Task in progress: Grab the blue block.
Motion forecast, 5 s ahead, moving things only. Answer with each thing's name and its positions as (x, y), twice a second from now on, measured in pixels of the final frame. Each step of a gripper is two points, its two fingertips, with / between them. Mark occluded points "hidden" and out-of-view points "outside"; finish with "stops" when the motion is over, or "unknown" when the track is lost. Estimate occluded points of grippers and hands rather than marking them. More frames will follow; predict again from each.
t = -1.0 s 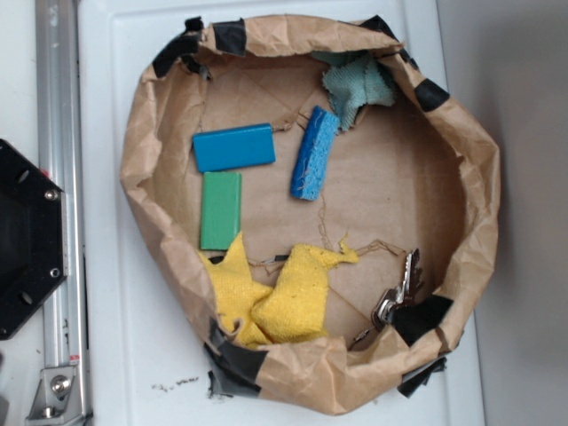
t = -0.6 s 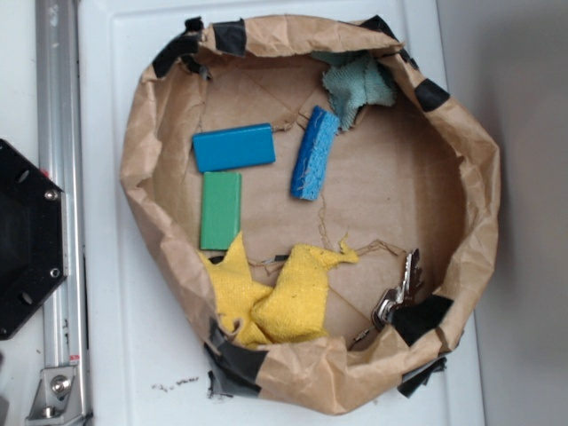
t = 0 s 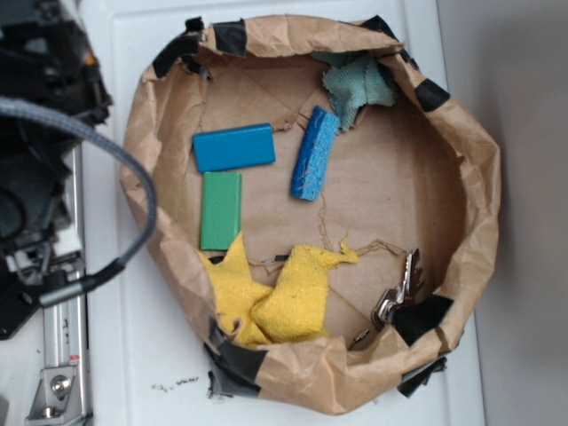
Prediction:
blue block: (234, 147) (234, 147) (234, 147) (234, 147) (234, 147) (234, 147) (234, 147) (234, 151) (233, 158) (232, 156) (244, 156)
black robot gripper: (49, 102)/(49, 204) (68, 103)/(69, 202) (197, 106)/(201, 191) (235, 108)/(236, 187) (255, 103)/(263, 177) (271, 100)/(288, 170) (270, 122)/(278, 191) (256, 126)/(264, 186) (252, 134)/(258, 178) (252, 132)/(257, 176) (264, 130)/(267, 182)

